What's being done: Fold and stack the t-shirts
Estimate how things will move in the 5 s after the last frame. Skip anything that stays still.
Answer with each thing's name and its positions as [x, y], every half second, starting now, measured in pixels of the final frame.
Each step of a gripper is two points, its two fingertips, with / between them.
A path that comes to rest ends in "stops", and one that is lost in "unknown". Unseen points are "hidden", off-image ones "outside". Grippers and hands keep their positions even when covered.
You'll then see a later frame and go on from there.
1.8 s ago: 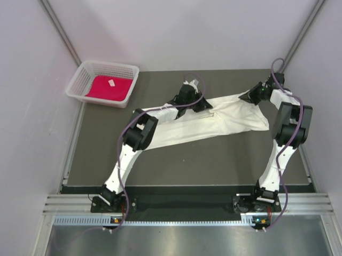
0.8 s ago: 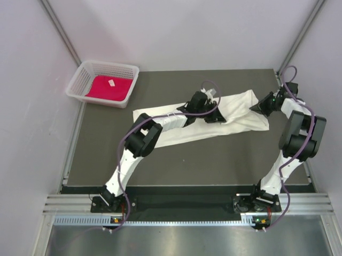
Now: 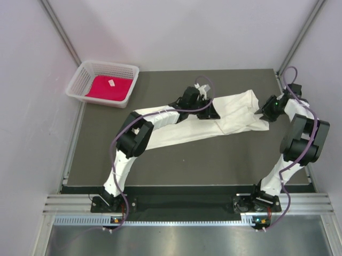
white t-shirt: [199, 119] [199, 119] [199, 119] [199, 119] [199, 119] [199, 119] [199, 119] [199, 119] [199, 119] [207, 115] [211, 113]
robot's left gripper: [217, 118]/[220, 118] [221, 123]/[223, 122] [214, 117]/[216, 117] [213, 116]/[216, 115] [226, 120]/[228, 120] [219, 128]/[222, 128] [186, 119]/[189, 119] [166, 132]/[168, 131] [161, 134]/[165, 133] [156, 137]/[160, 135] [151, 150]/[156, 148]
robot's right gripper: [255, 114]/[260, 118] [237, 106]/[238, 108] [238, 109]/[239, 111] [244, 104]/[246, 107] [237, 111]/[239, 115] [241, 107]/[244, 113] [259, 108]/[265, 115] [254, 128]/[259, 135] [257, 126]/[259, 130] [266, 105]/[266, 106] [260, 85]/[265, 91]

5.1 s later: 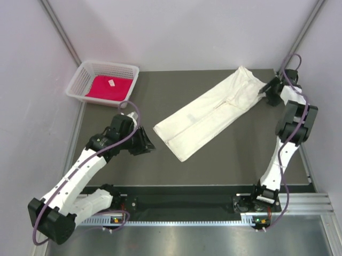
white t-shirt: [211, 113] [211, 113] [211, 113] [211, 113] [211, 113] [211, 113] [212, 114] [218, 123] stops
robot's left gripper: [151, 150]/[155, 149] [152, 156]/[156, 155] [151, 156]/[156, 156] [149, 154]/[154, 154] [149, 153]/[154, 153] [149, 153]/[153, 153] [149, 151]/[156, 151] [164, 153]/[170, 153] [168, 148]/[175, 148] [171, 150]/[173, 150] [170, 156]/[170, 156]
robot's right gripper: [260, 94]/[267, 102] [239, 127]/[250, 135] [186, 161]/[197, 167] [179, 159]/[186, 166] [181, 157]/[187, 164] [184, 156]/[186, 158] [190, 161]/[190, 162] [212, 172]/[215, 173] [221, 153]/[234, 158] [237, 131]/[248, 138] [241, 123]/[252, 130]

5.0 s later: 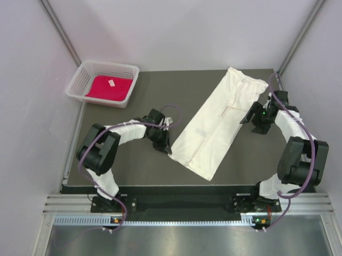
white t-shirt: [217, 124] [208, 136] [208, 135] [208, 134] [209, 132] [209, 130] [209, 129] [207, 132] [204, 136] stops
robot's left gripper: [171, 154]/[171, 154] [164, 168]/[164, 168] [153, 173]/[161, 171] [154, 171]/[162, 169] [160, 165]/[168, 162] [165, 167]/[173, 164] [175, 166]/[175, 166] [169, 177]/[169, 177] [163, 179]/[168, 178] [160, 176]/[164, 174] [164, 173]/[169, 171]
robot's right gripper: [241, 123]/[252, 131] [242, 109]/[250, 116] [245, 100]/[251, 105] [246, 90]/[247, 90] [234, 80]/[235, 80] [239, 82]/[244, 87] [255, 95]/[260, 101] [236, 121]/[242, 126] [230, 97]/[237, 102] [230, 90]/[235, 94] [225, 85]/[226, 86]

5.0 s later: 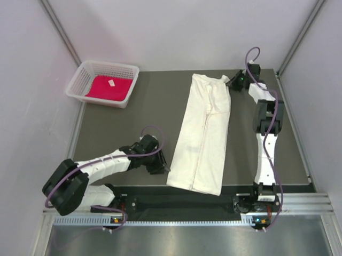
white t-shirt: [203, 136] [200, 134] [200, 134] [200, 134] [200, 134] [200, 134] [200, 134] [200, 134] [200, 134] [200, 126] [199, 115]
robot's left gripper: [164, 172]/[170, 170] [172, 163]/[178, 161] [169, 165]/[175, 162] [169, 171]/[174, 168] [172, 179]/[177, 177] [173, 186]/[178, 184] [172, 189]/[176, 187] [172, 186]/[177, 185] [175, 186]/[175, 186] [183, 163]/[183, 163] [181, 128]/[181, 128]
robot's right gripper: [224, 85]/[225, 85] [209, 79]/[210, 80] [219, 76]/[220, 78] [225, 91]/[229, 95] [223, 144]/[230, 147] [224, 181]/[231, 185] [224, 183]/[230, 186] [223, 183]/[229, 186] [225, 185]/[227, 186] [225, 162]/[225, 162] [219, 125]/[219, 125]

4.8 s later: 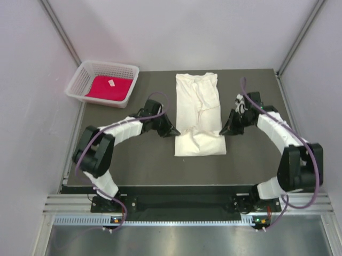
robot's left gripper: [180, 134]/[180, 134] [180, 116]/[180, 116] [179, 115]/[179, 115] [177, 110]/[178, 109] [171, 115]/[172, 114] [189, 137]/[189, 137] [182, 142]/[182, 142] [182, 130]/[183, 130] [183, 115]/[184, 115] [173, 115]/[174, 114] [170, 145]/[173, 142]
robot's right gripper: [221, 134]/[221, 134] [219, 116]/[219, 116] [220, 116]/[220, 116] [221, 109]/[224, 110] [219, 112]/[223, 114] [205, 139]/[206, 139] [221, 142]/[222, 143] [223, 127]/[224, 128] [209, 117]/[209, 118] [229, 110]/[233, 115] [222, 145]/[227, 151]

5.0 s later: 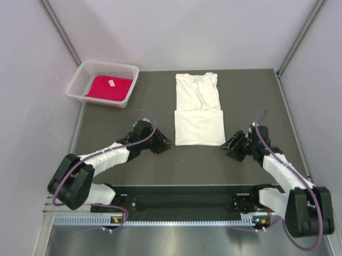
white t-shirt: [199, 110] [199, 110] [199, 110] [199, 110] [199, 110] [196, 116] [191, 132] [190, 138] [189, 128] [189, 124] [189, 122]
robot's left gripper: [170, 146]/[173, 143] [171, 150]/[174, 146] [174, 147]/[176, 141] [176, 146]/[177, 141] [177, 144]/[177, 144] [174, 151]/[174, 151] [170, 165]/[170, 165] [166, 174]/[166, 174] [167, 127]/[167, 127] [165, 110]/[165, 110] [163, 104]/[163, 104]
robot's right gripper: [221, 146]/[226, 153] [220, 147]/[224, 154] [219, 142]/[223, 150] [220, 142]/[223, 148] [220, 141]/[222, 144] [220, 147]/[220, 147] [219, 165]/[219, 166] [222, 170]/[222, 171] [214, 131]/[214, 131] [208, 106]/[208, 107] [205, 99]/[206, 99]

